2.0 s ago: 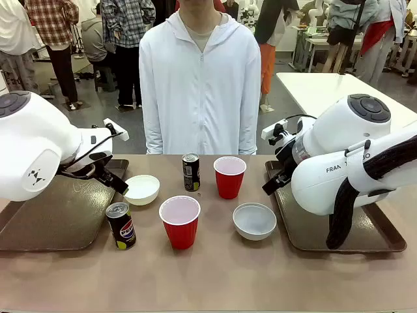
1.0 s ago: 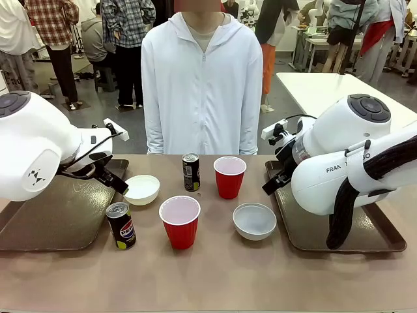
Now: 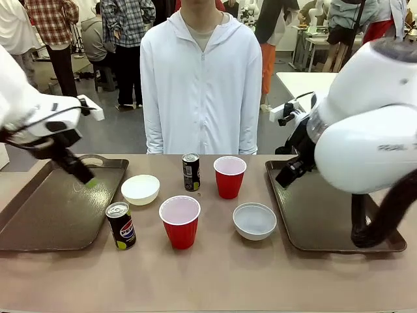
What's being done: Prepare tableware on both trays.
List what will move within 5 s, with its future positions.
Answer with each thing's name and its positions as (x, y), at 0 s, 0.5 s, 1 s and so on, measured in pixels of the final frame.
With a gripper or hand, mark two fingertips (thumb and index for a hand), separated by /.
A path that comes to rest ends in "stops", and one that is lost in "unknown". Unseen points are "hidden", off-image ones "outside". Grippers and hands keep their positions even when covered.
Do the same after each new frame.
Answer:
black soda can: (191, 172) (191, 172) (191, 172) (191, 172) (191, 172) (191, 172) (191, 172) (191, 166) (190, 136) (198, 84) (241, 103)
hand on the right: outside outside outside outside outside outside (206, 137)/(206, 140) (189, 154)/(196, 160) (185, 132)/(191, 136) (191, 83)/(194, 85) (238, 95)/(241, 96)
robot's left gripper: (87, 189)/(67, 171) (41, 218)/(27, 198) (56, 209)/(45, 195) (17, 177)/(21, 183) outside outside outside outside (2, 159)/outside (61, 140)/(30, 147) (113, 165)/(83, 164)
robot's right gripper: (308, 172)/(283, 189) (347, 197)/(319, 213) (344, 199)/(318, 208) (379, 199)/(373, 182) outside outside stops

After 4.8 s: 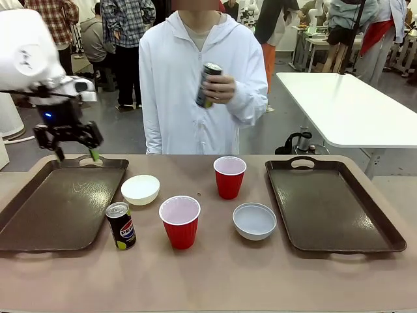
black soda can: (208, 85) (290, 129) (335, 160) (331, 165) stops
white bowl: (140, 190) (140, 190) (140, 190) (140, 190) (141, 190) (142, 190) (144, 190) (129, 175) (104, 161) (55, 163) (40, 164)
hand on the left: outside outside outside outside outside outside outside outside outside (155, 163)/(151, 173) (139, 205)/(119, 218)
hand on the right: (206, 76)/(205, 78) (285, 124)/(295, 123) (329, 158)/(346, 155) (320, 150)/(332, 148) (314, 136)/(321, 135) outside outside outside outside outside outside
robot's left gripper: (93, 159)/(62, 160) (129, 173)/(100, 171) (139, 186)/(113, 184) (144, 184)/(120, 181) (140, 187)/(122, 185) (133, 187)/(129, 186) (130, 186)/(129, 186) (123, 177)/(123, 177) (87, 154)/(86, 154) (37, 160)/(36, 160) (13, 159)/(12, 159)

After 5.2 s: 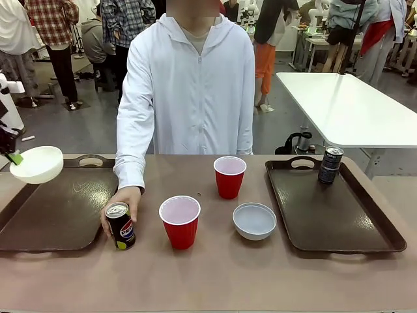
black Pepsi can: (121, 226) (109, 201) (86, 189) (77, 185) stops
white bowl: (36, 165) (37, 191) (11, 214) (4, 221) (30, 208) (50, 210) (55, 217) stops
hand on the left: (134, 220)/(108, 234) (122, 195)/(98, 204) (97, 185)/(75, 191) (91, 177)/(59, 178) (143, 136)/(137, 143) outside outside outside outside outside outside
hand on the right: outside outside outside outside outside outside outside outside outside (228, 133)/(227, 138) (226, 153)/(244, 164)
robot's left gripper: (19, 163)/(18, 163) (35, 185)/(34, 185) outside outside (13, 202)/(12, 202) (35, 208)/(34, 208) (49, 210)/(24, 207) (37, 205)/(17, 203) (16, 200)/outside (13, 198)/outside (12, 196)/outside

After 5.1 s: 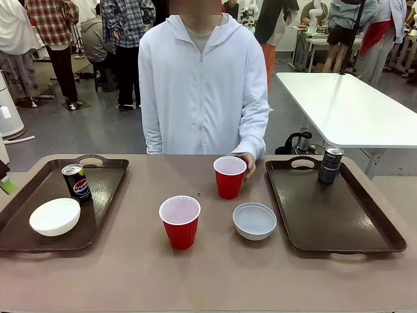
red plastic cup: (229, 177) (229, 174) (204, 99) (209, 88) (257, 132) (308, 172) stops
hand on the right: (225, 158)/(248, 171) (222, 164)/(245, 177) (195, 104)/(208, 114) (202, 91)/(215, 99) (246, 130)/(266, 134) (288, 165)/(312, 163) (285, 140)/(292, 143) outside outside outside outside
robot's left gripper: (11, 192)/outside outside outside outside outside stops
robot's right gripper: outside outside/(396, 146) (359, 174)/(324, 158) (340, 184)/(301, 175) (367, 192)/(328, 183) outside outside (365, 192)/(334, 187) (351, 191)/(321, 187) (342, 190)/(311, 187) (295, 191)/(263, 195)

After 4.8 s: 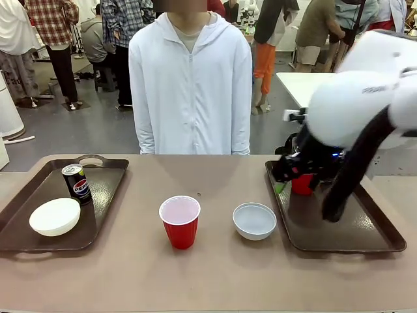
red plastic cup: (180, 222) (180, 222) (180, 222) (180, 222) (180, 222) (177, 212) (138, 164) (83, 152) (77, 163) stops
grey bowl: (254, 221) (254, 221) (254, 221) (254, 221) (253, 221) (257, 216) (297, 200) (341, 195) (333, 194) (322, 204) (319, 209)
hand on the left: outside outside outside (177, 172)/(150, 189) (187, 197)/(158, 214) (190, 199)/(160, 217) (148, 154)/(123, 165) (97, 144)/(74, 147) (85, 137)/(79, 141) outside outside
robot's right gripper: (307, 189)/(275, 191) (290, 200)/(258, 205) (282, 213)/(261, 217) (277, 219)/(266, 221) (273, 218)/(272, 218) (275, 212)/(274, 212) (323, 194)/(321, 194) (366, 193)/(365, 193) (353, 192)/(352, 192) (340, 204)/(339, 203) (351, 208)/(325, 206)

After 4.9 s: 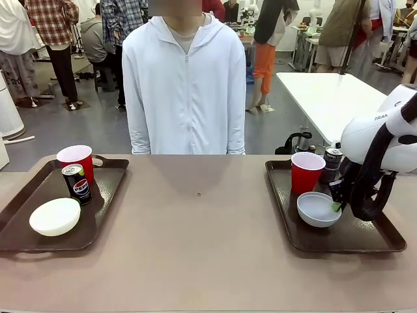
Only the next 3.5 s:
robot's right gripper: (345, 209)/(331, 208) (345, 202)/(326, 200) (365, 187)/(333, 185) (382, 180)/(346, 178) (380, 182)/(345, 179) (380, 181)/(346, 178) (414, 156)/(395, 133) outside

